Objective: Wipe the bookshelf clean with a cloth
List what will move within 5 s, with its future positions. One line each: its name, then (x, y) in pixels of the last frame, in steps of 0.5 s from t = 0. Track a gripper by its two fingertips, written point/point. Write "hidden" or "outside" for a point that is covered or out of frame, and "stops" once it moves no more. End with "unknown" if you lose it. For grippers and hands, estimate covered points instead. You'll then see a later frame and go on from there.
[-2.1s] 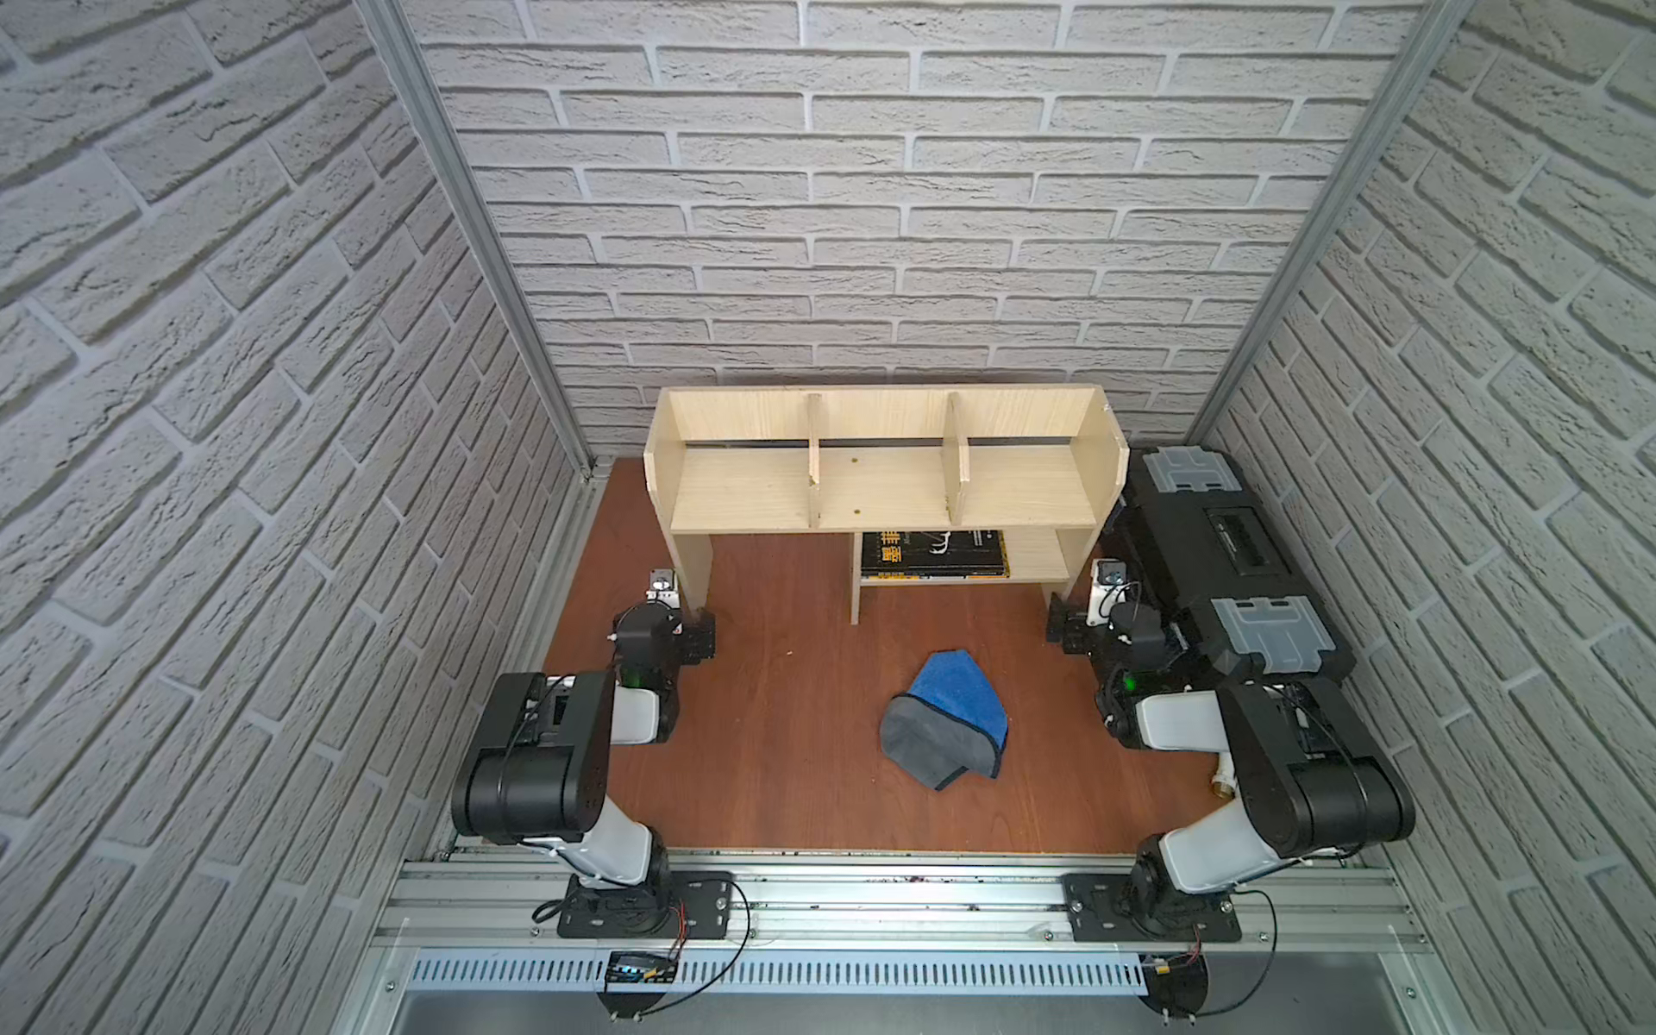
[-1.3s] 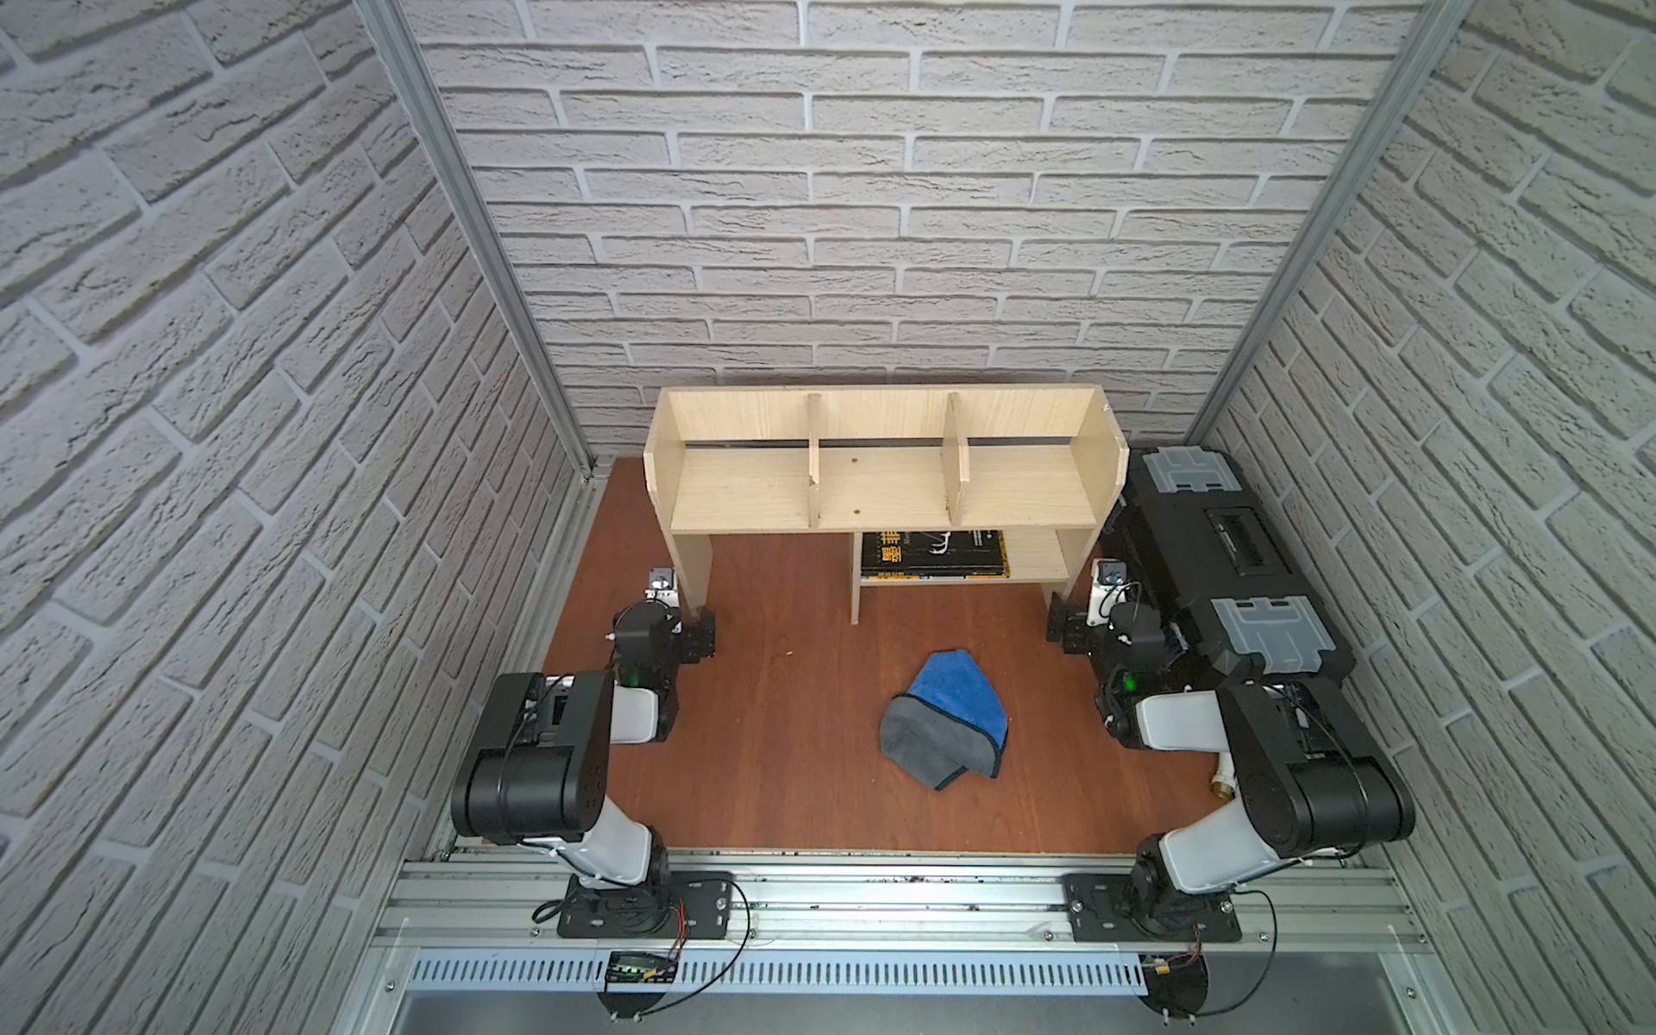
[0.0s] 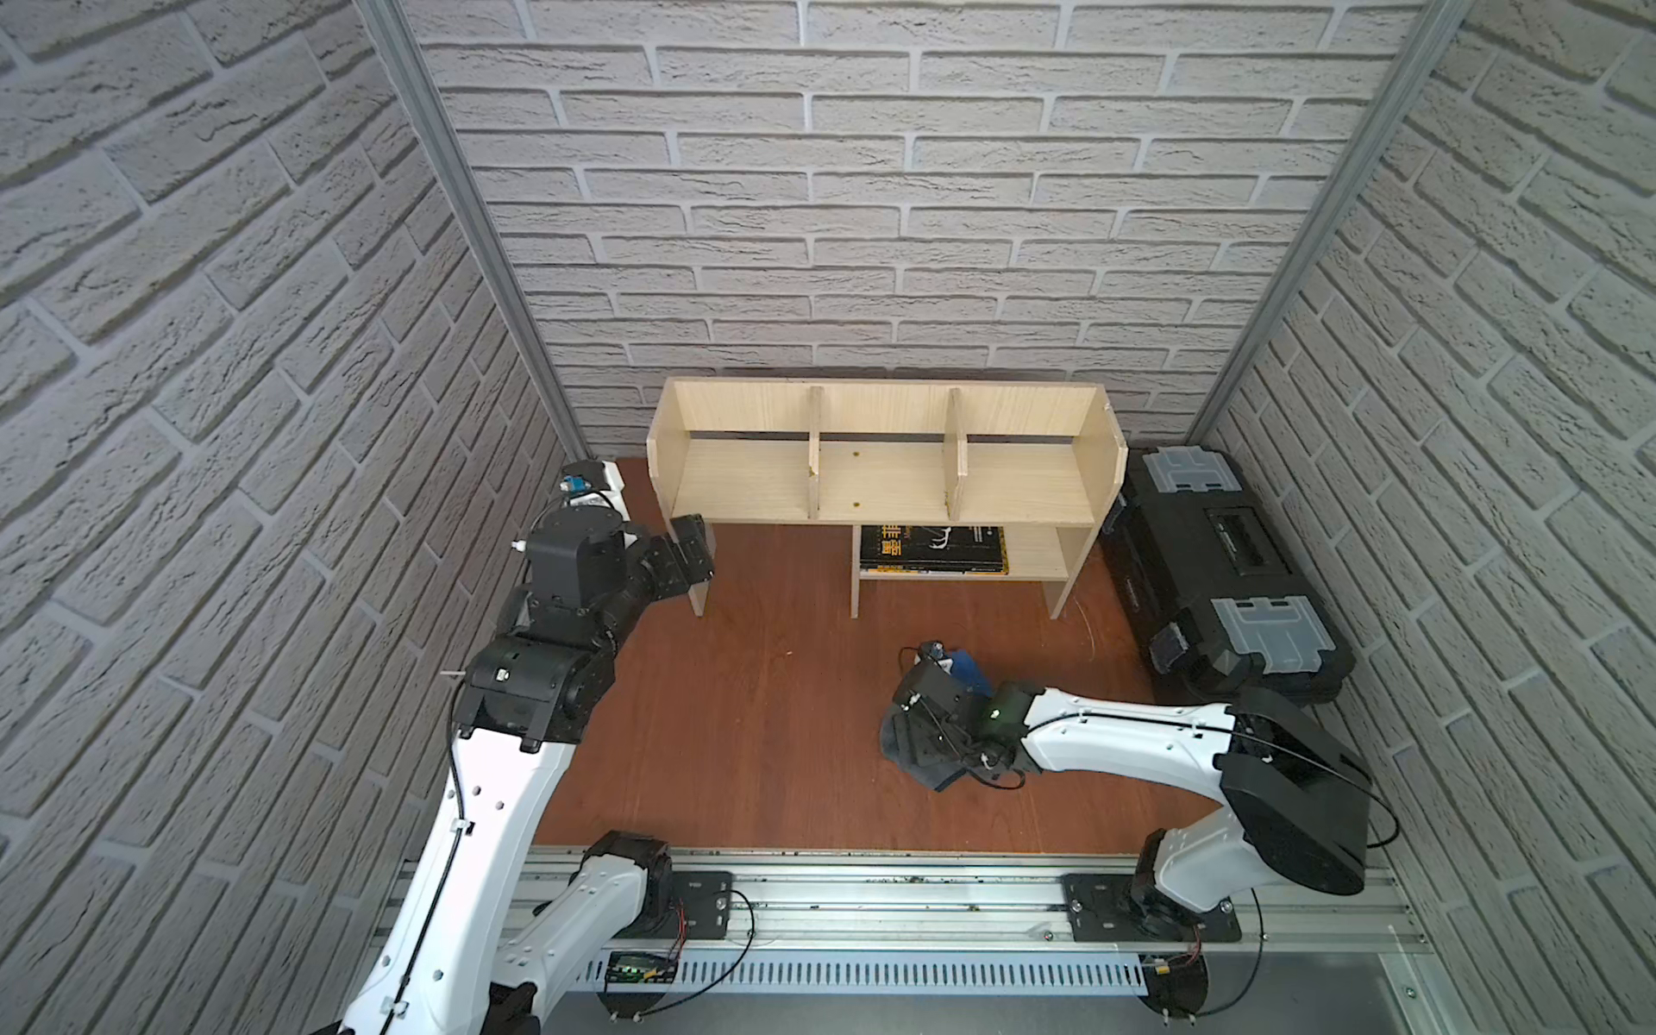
blue and grey cloth: (944, 719) (924, 713) (881, 658) (840, 569) (839, 602) (860, 611) (954, 613) (929, 607) (938, 601) (1045, 598) (1045, 567)
robot's left gripper: (623, 550)/(693, 521) (609, 517)/(673, 487) (667, 487)/(688, 482) (667, 488)/(677, 487) stops
robot's right gripper: (898, 728)/(951, 718) (924, 733)/(927, 733) (877, 639)/(880, 638) (859, 549)/(862, 548) (852, 551)/(855, 550) (869, 605)/(872, 604) (970, 590)/(973, 590) (994, 587)/(997, 587) (897, 587)/(900, 586) (1077, 579)/(1080, 580) (1047, 535)/(1050, 536)

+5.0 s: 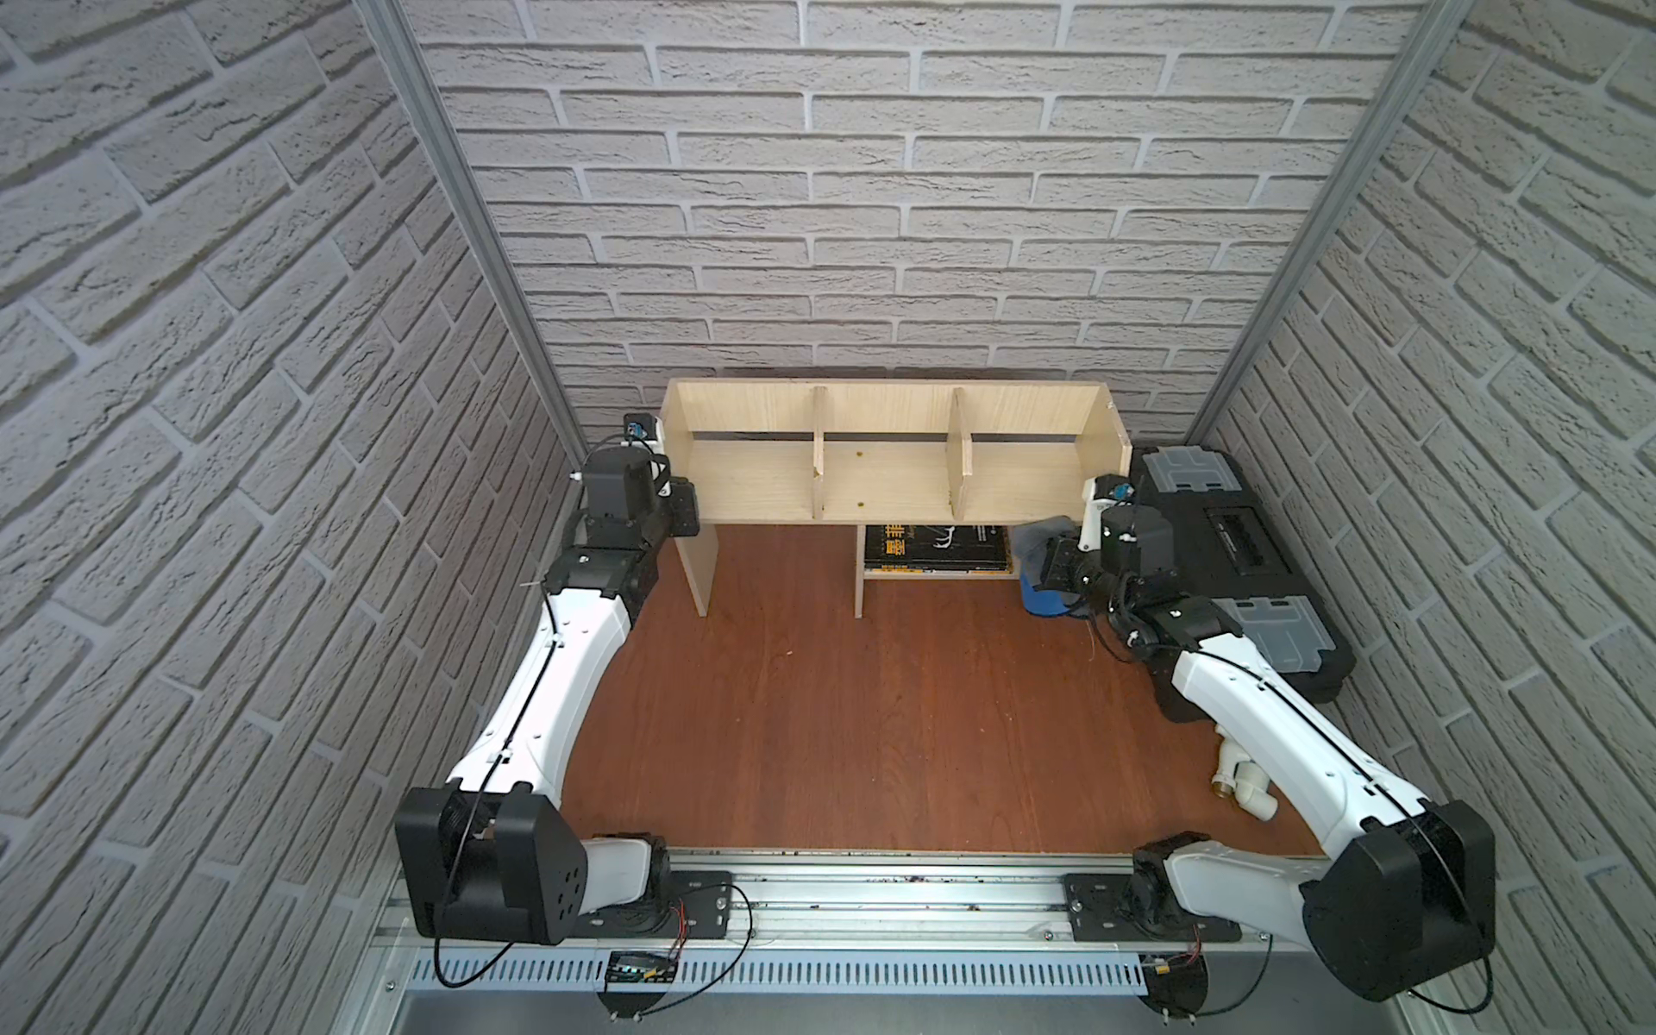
blue and grey cloth: (1045, 567) (944, 553) (957, 551) (1021, 550) (1084, 549) (1054, 588) (1023, 617) (1026, 613) (995, 614) (919, 593) (865, 566)
robot's right gripper: (1047, 535)/(1050, 536) (915, 528)/(918, 527) (990, 523)/(993, 523) (1090, 570)/(1093, 571) (1104, 547)/(1107, 548) (1079, 607)/(1082, 608) (987, 609)/(990, 609) (979, 595)/(982, 595) (1043, 603)/(1045, 603) (913, 593)/(915, 593) (880, 524)/(883, 524)

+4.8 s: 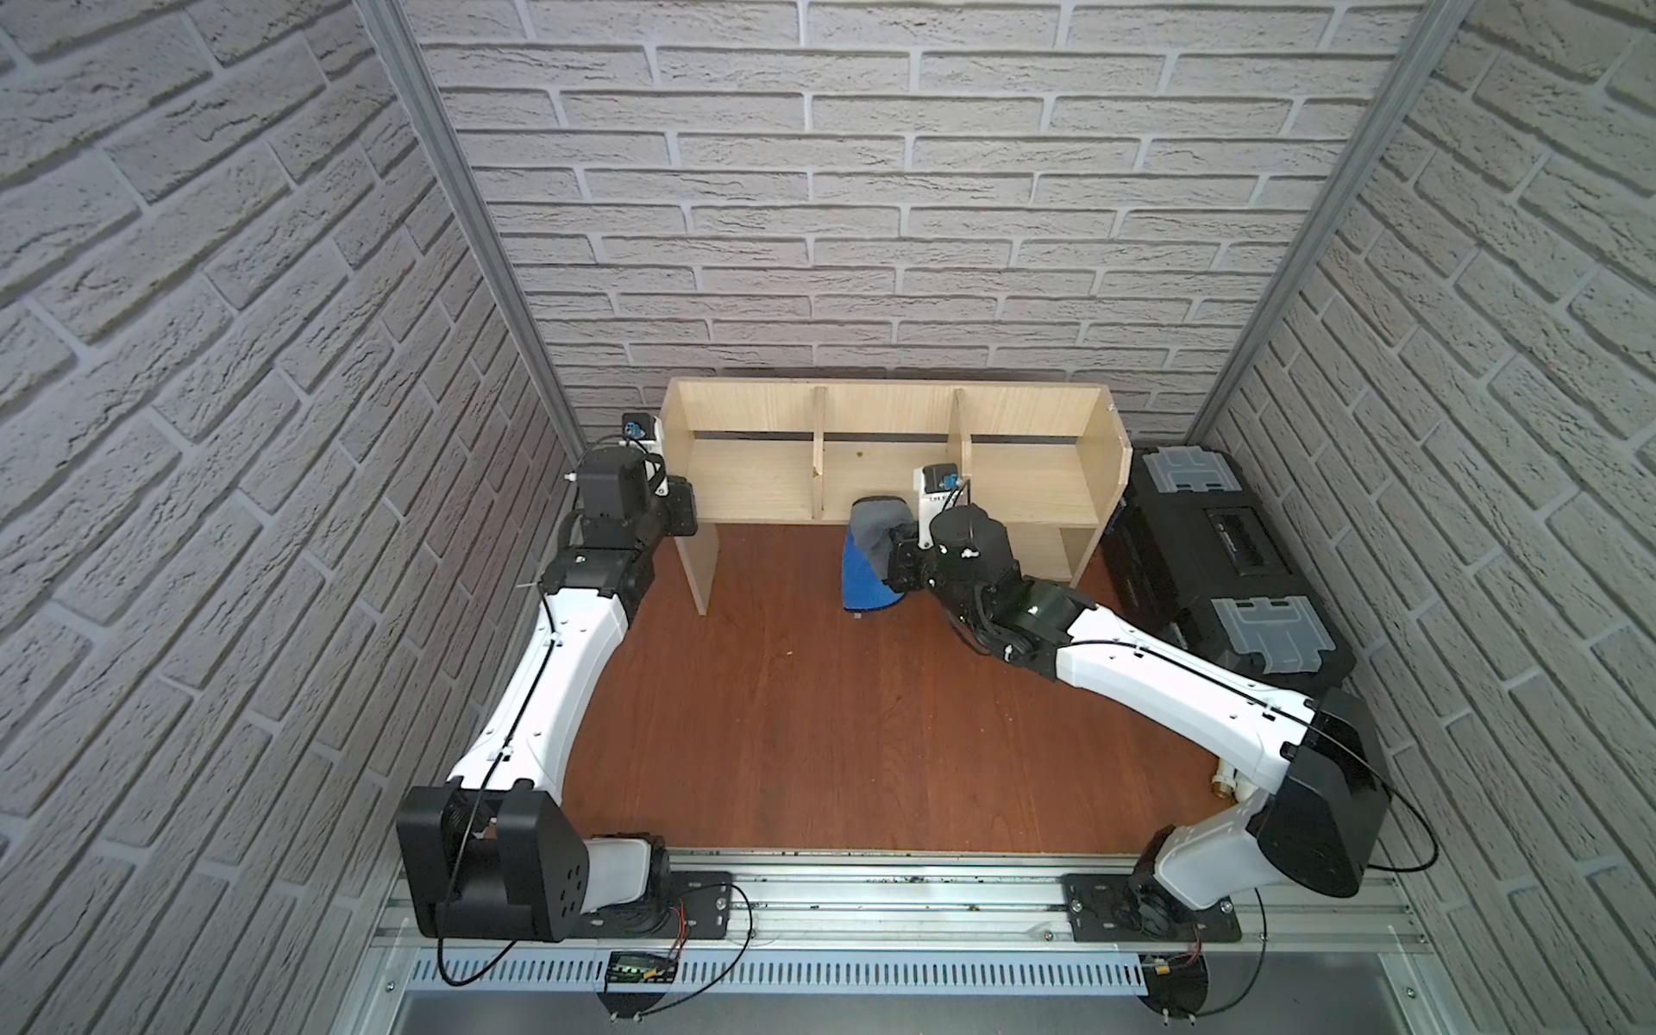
blue and grey cloth: (877, 554) (848, 585) (834, 600) (816, 599) (772, 590) (728, 581) (708, 583) (694, 587) (722, 627) (835, 639) (903, 660)
robot's left gripper: (664, 486)/(672, 484) (664, 486)/(672, 485) (664, 486)/(672, 485) (663, 486)/(672, 485) (664, 486)/(672, 485) (665, 486)/(674, 485) (664, 490)/(673, 489) (663, 491)/(672, 490) (661, 492)/(672, 490) (604, 508)/(671, 481) (858, 621)/(886, 632)
robot's right gripper: (890, 524)/(893, 523) (862, 588)/(865, 588) (854, 526)/(857, 525) (863, 599)/(866, 599) (853, 524)/(856, 523) (761, 542)/(764, 542) (717, 575)/(719, 574) (709, 576)/(711, 575) (737, 605)/(740, 604) (850, 596)/(853, 594) (942, 626)/(943, 624)

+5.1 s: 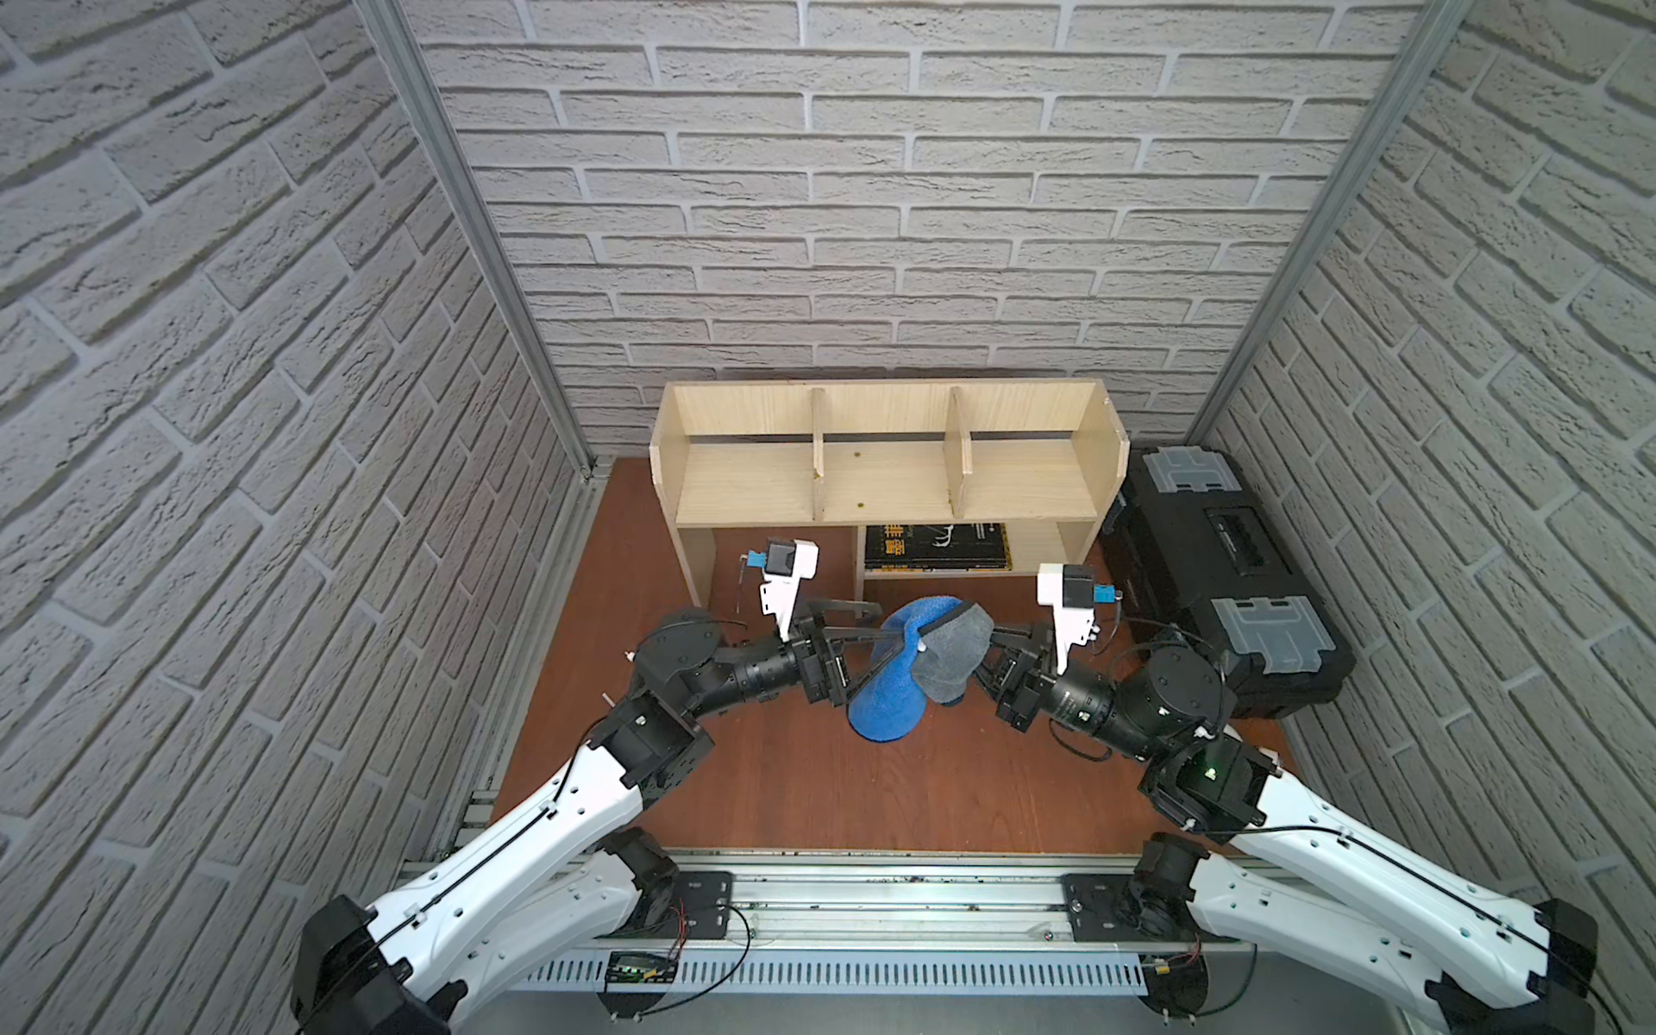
blue and grey cloth: (913, 665) (908, 670) (882, 660) (775, 647) (701, 626) (688, 600) (710, 612) (747, 589) (792, 588) (845, 594) (852, 640)
robot's left gripper: (878, 614)/(901, 628) (929, 605)/(937, 618) (900, 600)/(903, 603) (782, 574)/(788, 574) (681, 569)/(689, 566) (657, 533)/(663, 529) (677, 567)/(681, 562) (700, 574)/(705, 570) (725, 541)/(730, 538) (851, 532)/(855, 531) (860, 598)/(864, 597)
robot's right gripper: (939, 625)/(940, 623) (907, 622)/(907, 620) (904, 632)/(915, 618) (1043, 514)/(1104, 527) (1085, 482)/(1124, 490) (1098, 491)/(1111, 493) (1086, 495)/(1086, 495) (1077, 494)/(1077, 494) stops

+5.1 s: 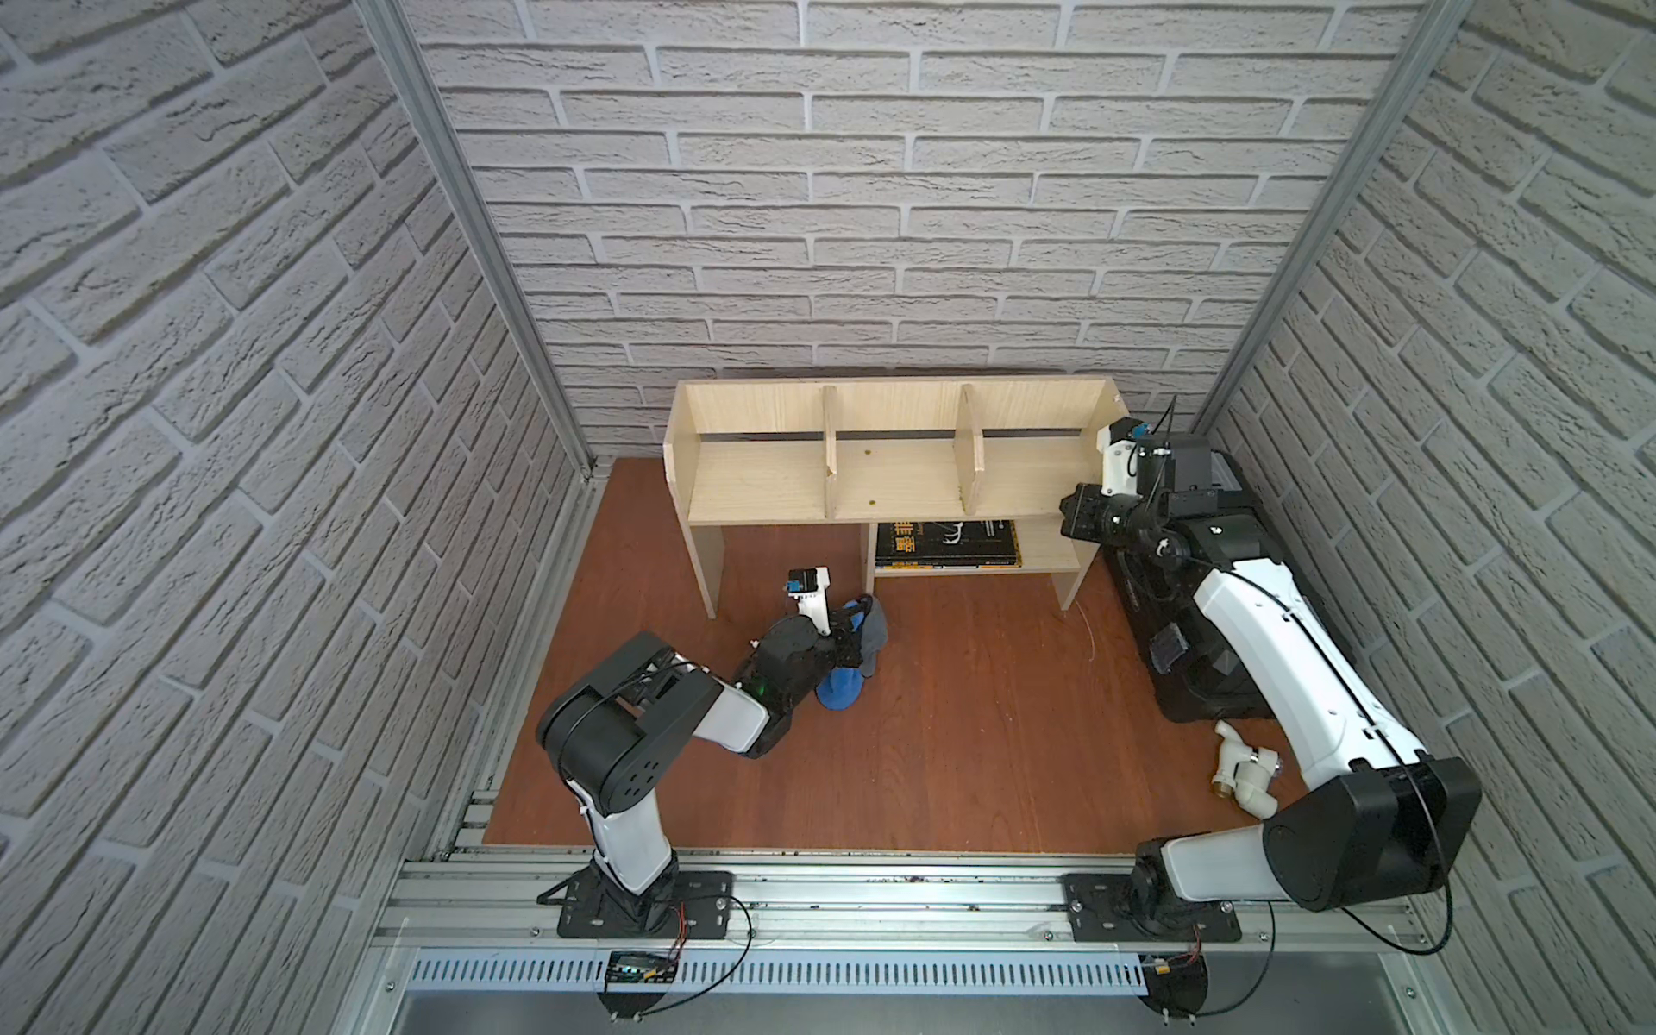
blue and grey cloth: (854, 649) (864, 603) (851, 624) (851, 598) (859, 611) (846, 610) (847, 598) (827, 618) (803, 560) (780, 502) (775, 486)
robot's left gripper: (857, 609)/(862, 608) (870, 554)/(876, 555) (859, 574)/(865, 575) (858, 551)/(864, 552) (871, 563)/(877, 563) (849, 576)/(855, 576) (862, 541)/(868, 542) (830, 544)/(837, 545) (723, 353)/(732, 352) (727, 424)/(792, 418) (749, 476)/(780, 475)
robot's right gripper: (1063, 499)/(1063, 499) (1077, 469)/(1128, 476) (1101, 470)/(1116, 470) (1099, 484)/(1107, 484) (1088, 461)/(1096, 461) (1094, 474)/(1101, 473) stops

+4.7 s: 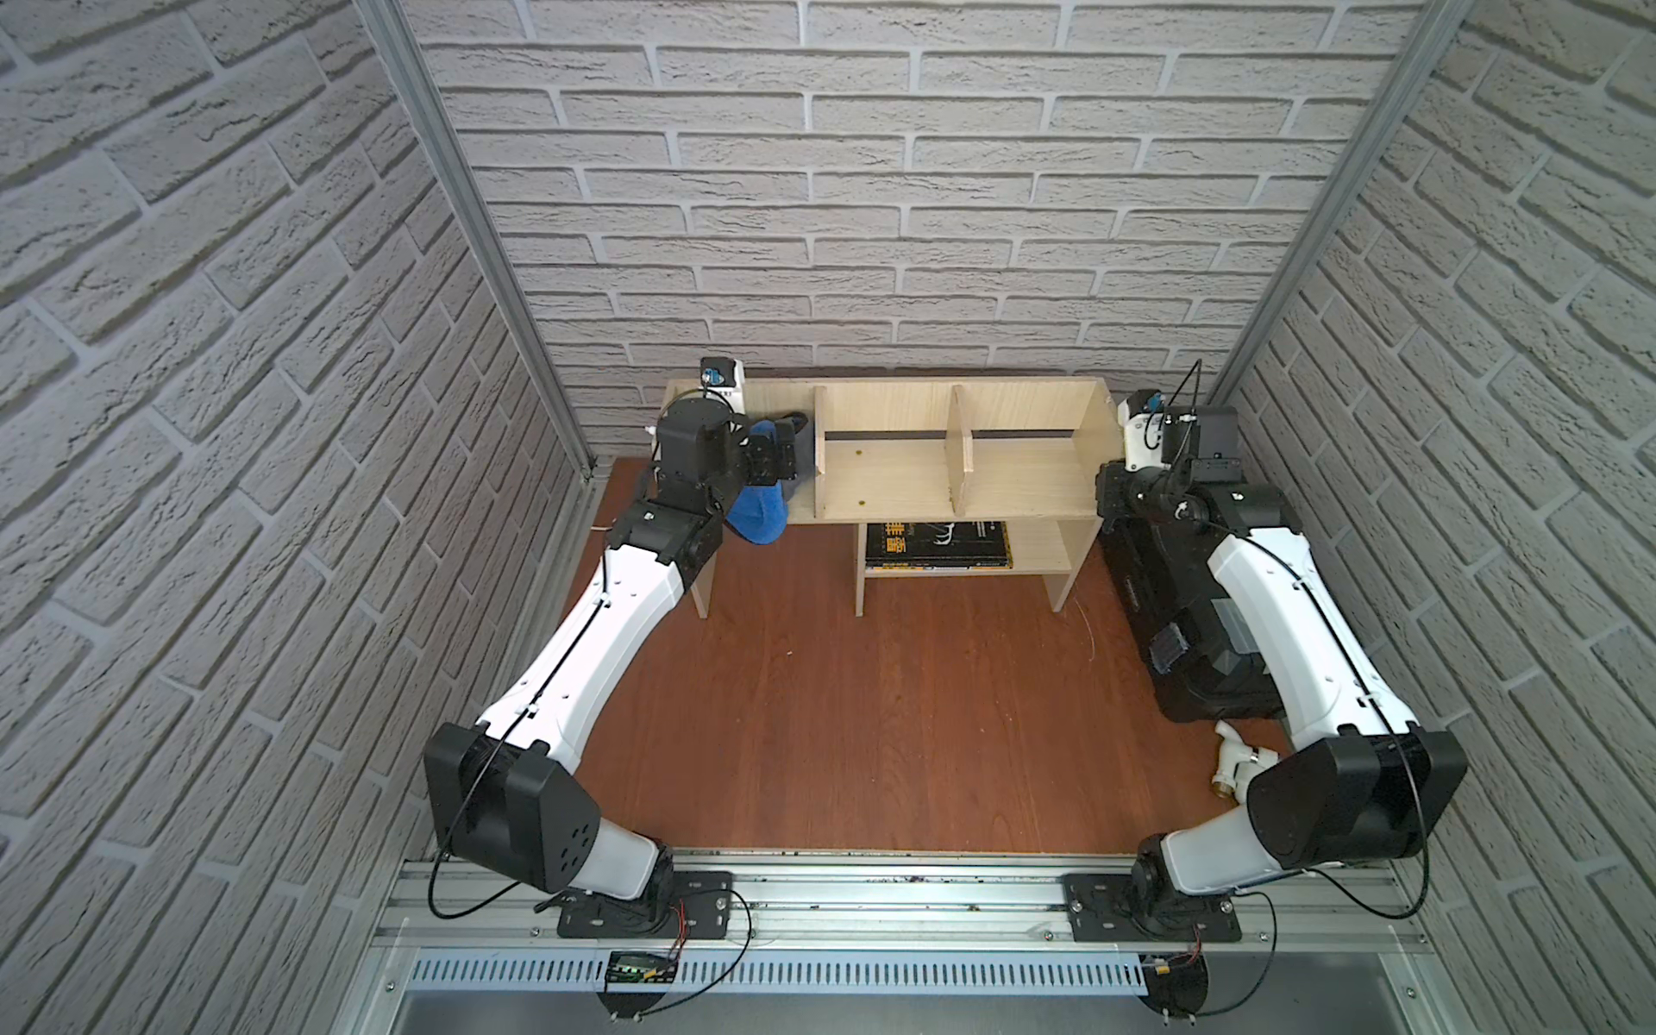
blue and grey cloth: (771, 479) (778, 491) (745, 464) (725, 479) (738, 471) (732, 472) (753, 467) (867, 466) (903, 474) (883, 482) (890, 483)
robot's left gripper: (722, 429)/(789, 424) (752, 487)/(761, 487) (764, 449)/(769, 449) (715, 453)/(721, 453) (770, 467)/(776, 467) (742, 455)/(748, 454) (746, 436)/(752, 435) (890, 402)/(897, 402) (890, 445)/(896, 446) (886, 452)/(892, 452) (898, 432)/(904, 432)

